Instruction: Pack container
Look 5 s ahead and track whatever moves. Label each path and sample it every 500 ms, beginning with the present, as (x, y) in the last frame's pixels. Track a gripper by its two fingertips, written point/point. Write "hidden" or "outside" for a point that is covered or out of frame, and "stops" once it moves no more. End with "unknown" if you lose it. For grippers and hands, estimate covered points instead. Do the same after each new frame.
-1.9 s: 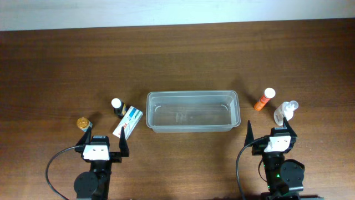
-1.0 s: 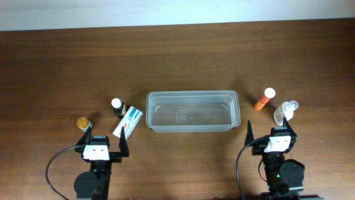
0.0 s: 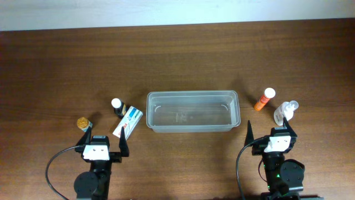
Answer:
robot's left gripper: (92, 128)/(122, 128) (92, 128)/(122, 128) (92, 128)/(122, 128) (92, 128)/(122, 128) (90, 127)/(121, 127) (79, 110)/(112, 109) (95, 96)/(124, 97) (101, 98)/(129, 99) stops
robot's right gripper: (250, 122)/(280, 119) (250, 122)/(280, 119) (250, 122)/(280, 119) (250, 122)/(280, 119) (251, 122)/(280, 121) (258, 99)/(290, 101) (259, 82)/(289, 86) (253, 93)/(279, 98) (258, 98)/(269, 100) (262, 98)/(265, 99) (263, 90)/(266, 90)

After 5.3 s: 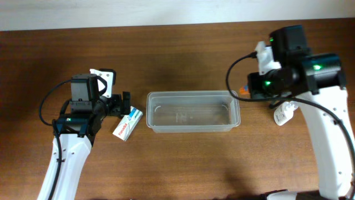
orange tube with white cap: (252, 87) (244, 91) (236, 96) (232, 98) (232, 98) (232, 98) (232, 98) (232, 98) (232, 98) (232, 98) hidden
white bottle with clear cap: (285, 113) hidden hidden (285, 113) (285, 113) (285, 113) (286, 113) (283, 105) (263, 101) (233, 104) (229, 114)
robot's right gripper: (251, 90)/(254, 90) (232, 97)/(235, 97) (226, 97)/(229, 97) (222, 99)/(236, 96) (281, 77)/(307, 82) (282, 106)/(303, 114) (285, 110)/(292, 112) (287, 109)/(289, 110) (256, 107)/(259, 107) (236, 109)/(238, 109) (229, 119)/(236, 117)

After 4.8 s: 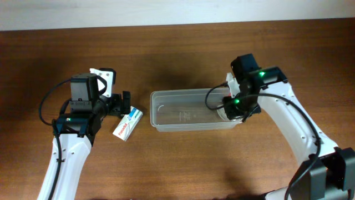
dark bottle with white cap: (119, 108) (119, 108) (119, 108) (119, 108) (118, 107) (117, 104) (145, 103) (192, 102) (208, 112) (213, 109) (213, 109)
robot's left gripper: (101, 95)/(129, 96) (101, 95)/(129, 96) (100, 94)/(128, 96) (98, 101)/(124, 99) (108, 101)/(120, 100) (113, 102)/(120, 101) (129, 73)/(136, 74) (197, 85)/(203, 89) (209, 102)/(215, 105) (203, 91)/(223, 101) (113, 86)/(143, 86)
robot's right gripper: (230, 116)/(233, 115) (228, 119)/(239, 117) (242, 88)/(262, 87) (283, 94)/(304, 101) (280, 95)/(301, 102) stops

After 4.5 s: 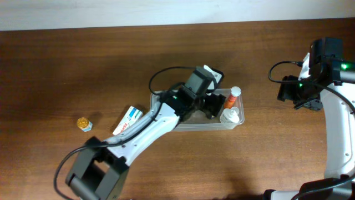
white Panadol box: (128, 123) (128, 123) (128, 123) (128, 123) (130, 121) (143, 101) (173, 102) (182, 113) stops
robot's left gripper: (203, 91)/(223, 101) (113, 86)/(143, 86) (110, 115)/(135, 114) (118, 126)/(137, 125) (128, 127)/(139, 127) (129, 93)/(138, 94) (173, 97)/(180, 104) (170, 100)/(179, 111) (90, 85)/(120, 83) (67, 124)/(91, 111) (79, 130)/(92, 123)

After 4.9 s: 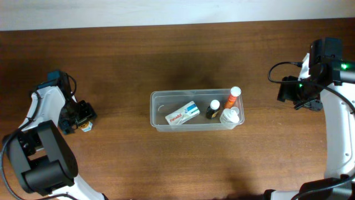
small jar with gold lid: (84, 124) hidden hidden hidden hidden (166, 105) stops
robot's left gripper: (76, 132)/(94, 122) (81, 129)/(90, 124) (101, 95)/(112, 92) (166, 93)/(176, 96) (159, 100)/(173, 105) (140, 86)/(159, 89) (71, 72)/(102, 66) (57, 83)/(92, 75) (70, 152)/(102, 141) (73, 164)/(104, 152) (73, 164)/(104, 152)
robot's right gripper: (280, 97)/(301, 103) (280, 97)/(301, 103) (280, 97)/(301, 103) (280, 97)/(301, 103) (280, 97)/(301, 103) (277, 94)/(299, 100) (260, 63)/(290, 66) (271, 74)/(305, 76) (274, 138)/(309, 140) (271, 151)/(305, 153) (265, 139)/(299, 138)

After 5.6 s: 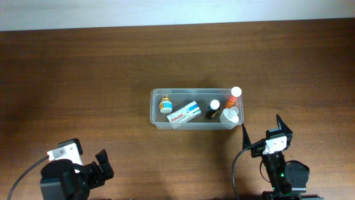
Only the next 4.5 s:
robot's left gripper: (73, 164)/(105, 152) (73, 164)/(105, 152) (73, 164)/(105, 152) (72, 144)/(103, 135) (80, 128)/(112, 127) stops

